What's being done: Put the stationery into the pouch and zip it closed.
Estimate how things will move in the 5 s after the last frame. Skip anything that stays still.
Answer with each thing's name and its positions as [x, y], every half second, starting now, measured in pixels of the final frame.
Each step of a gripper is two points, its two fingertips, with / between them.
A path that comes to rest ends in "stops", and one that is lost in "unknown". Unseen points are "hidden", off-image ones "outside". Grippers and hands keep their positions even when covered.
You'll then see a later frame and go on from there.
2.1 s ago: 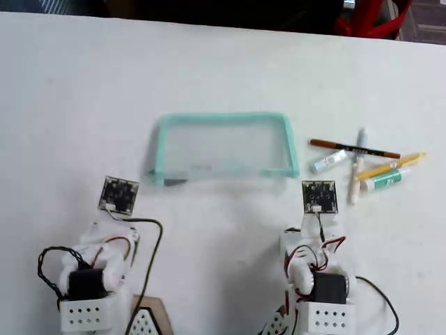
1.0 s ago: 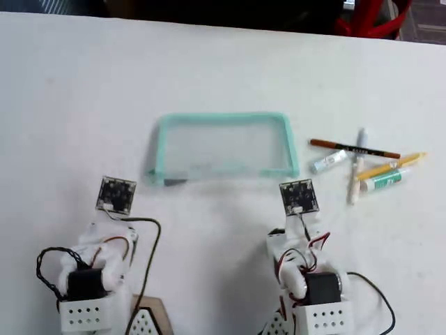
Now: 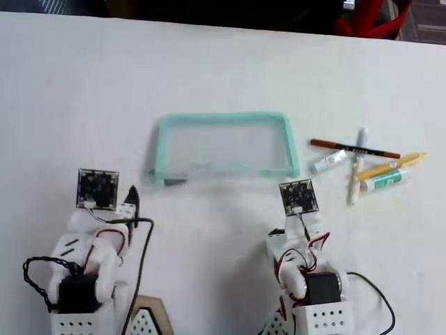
left gripper: [98, 187]/[133, 185] [100, 188]/[136, 187] [101, 185]/[133, 185] [100, 175]/[121, 175] [100, 165]/[110, 165] [102, 158]/[113, 160] [106, 152]/[127, 159] [112, 148]/[140, 159] [127, 149]/[148, 163] [141, 151]/[157, 167] [154, 156]/[167, 170]

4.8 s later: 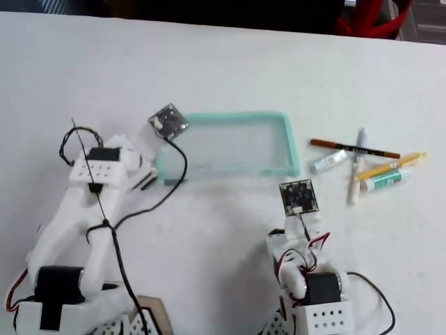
clear mesh pouch with mint trim: [226, 146] [226, 145] [227, 141] [224, 140] [229, 135] [229, 138] [228, 141] [242, 147] [244, 150] stops
left gripper: [147, 154]/[162, 170] [164, 159]/[174, 170] [171, 159]/[174, 163] [173, 149]/[176, 154] [185, 138]/[187, 143] [187, 139]/[190, 144] [187, 140]/[190, 144] [210, 151]/[212, 156] [216, 157]/[218, 162] [217, 160]/[219, 165] [217, 161]/[219, 165]
right gripper: [275, 230]/[301, 228] [275, 230]/[301, 228] [275, 230]/[301, 228] [274, 230]/[301, 228] [275, 215]/[298, 212] [298, 181]/[307, 178] [231, 200]/[265, 168] [222, 193]/[252, 165] [229, 181]/[267, 160] [227, 180]/[262, 166] [225, 182]/[251, 170]

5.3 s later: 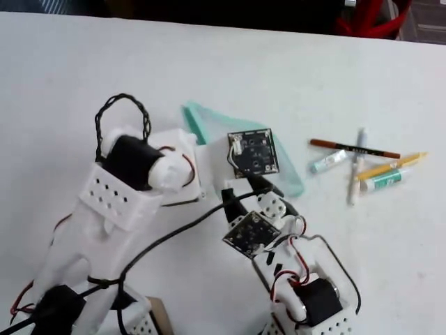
clear mesh pouch with mint trim: [242, 152] [244, 157] [246, 161] [248, 166] [246, 164] [246, 162] [243, 159] [238, 153] [240, 148] [244, 144] [249, 139]
left gripper: [216, 161]/[218, 165] [210, 153]/[212, 158] [204, 145]/[207, 150] [198, 137]/[201, 142] [193, 124]/[196, 128] [192, 117]/[195, 121] [168, 118]/[183, 124] [130, 124]/[164, 133] [137, 140]/[177, 154] [155, 158]/[198, 177] [174, 176]/[219, 200]
right gripper: [224, 183]/[245, 172] [226, 186]/[245, 173] [227, 188]/[245, 174] [229, 191]/[245, 174] [229, 192]/[245, 174] [229, 192]/[245, 174] [230, 189]/[247, 173] [231, 184]/[249, 170] [236, 166]/[256, 156] [242, 146]/[264, 140] [248, 125]/[272, 125]

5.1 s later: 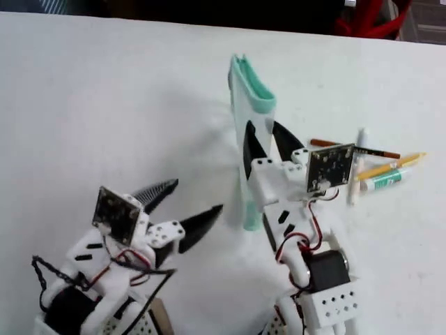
clear mesh pouch with mint trim: [249, 138] [206, 143] [190, 141] [186, 121] [176, 136] [168, 143] [161, 135] [168, 126] [176, 124] stops
left gripper: [178, 180]/[223, 205] [194, 176]/[233, 209] [173, 161]/[211, 186] [157, 157]/[198, 171] [166, 163]/[197, 180] [169, 166]/[191, 181] [157, 163]/[174, 174] [156, 164]/[171, 171] [162, 166]/[179, 172] [163, 167]/[182, 174] [164, 167]/[183, 174]
right gripper: [249, 121]/[274, 121] [207, 125]/[232, 121] [194, 140]/[220, 136] [193, 147]/[220, 144] [179, 161]/[204, 153] [170, 170]/[194, 160] [166, 176]/[192, 164] [168, 177]/[182, 170] [197, 149]/[203, 146] [182, 107]/[188, 104] [163, 95]/[169, 93]

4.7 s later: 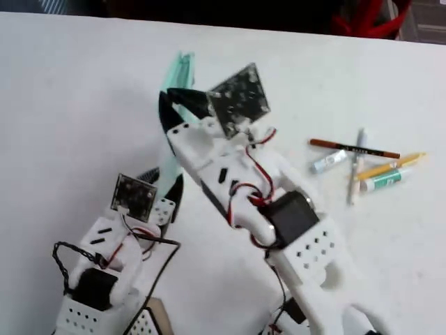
clear mesh pouch with mint trim: [177, 124] [177, 126] [175, 127] [174, 129] [181, 131] [180, 131] [179, 131] [177, 131] [169, 126] [192, 133] [214, 122]
left gripper: [163, 167]/[182, 174] [164, 167]/[183, 174] [151, 165]/[190, 172] [154, 154]/[186, 171] [157, 150]/[177, 161] [158, 152]/[175, 160] [155, 150]/[173, 159] [153, 150]/[171, 158] [147, 149]/[165, 154] [164, 153]/[187, 158] [181, 143]/[205, 146]
right gripper: [161, 91]/[167, 89] [164, 98]/[170, 96] [165, 107]/[171, 104] [162, 117]/[168, 114] [170, 129]/[176, 126] [167, 131]/[173, 128] [165, 131]/[171, 128] [162, 133]/[168, 131] [164, 134]/[177, 126] [294, 120]/[321, 123] [390, 130]/[417, 138]

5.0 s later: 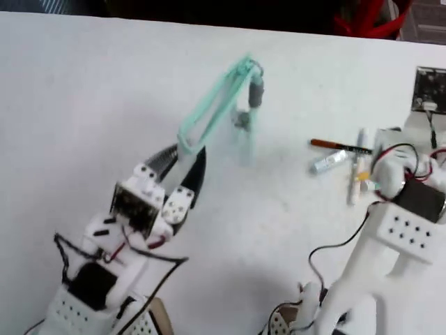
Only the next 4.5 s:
clear mesh pouch with mint trim: [214, 122] [257, 116] [256, 137] [248, 135] stops
brown and black marker: [355, 149] [355, 149] [355, 149] [355, 149] [355, 144] [355, 133] [355, 131] [355, 131] [354, 130] [352, 128]
left gripper: [181, 143]/[205, 146] [220, 130]/[244, 136] [222, 151]/[242, 158] [215, 151]/[236, 157] stops
right gripper: [390, 130]/[417, 138] [401, 145]/[420, 155] [382, 138]/[401, 155] [378, 138]/[396, 156] [380, 137]/[393, 153] [385, 126]/[392, 136] [386, 124]/[390, 132] [385, 125]/[389, 132] [386, 123]/[390, 130] [387, 120]/[392, 128]

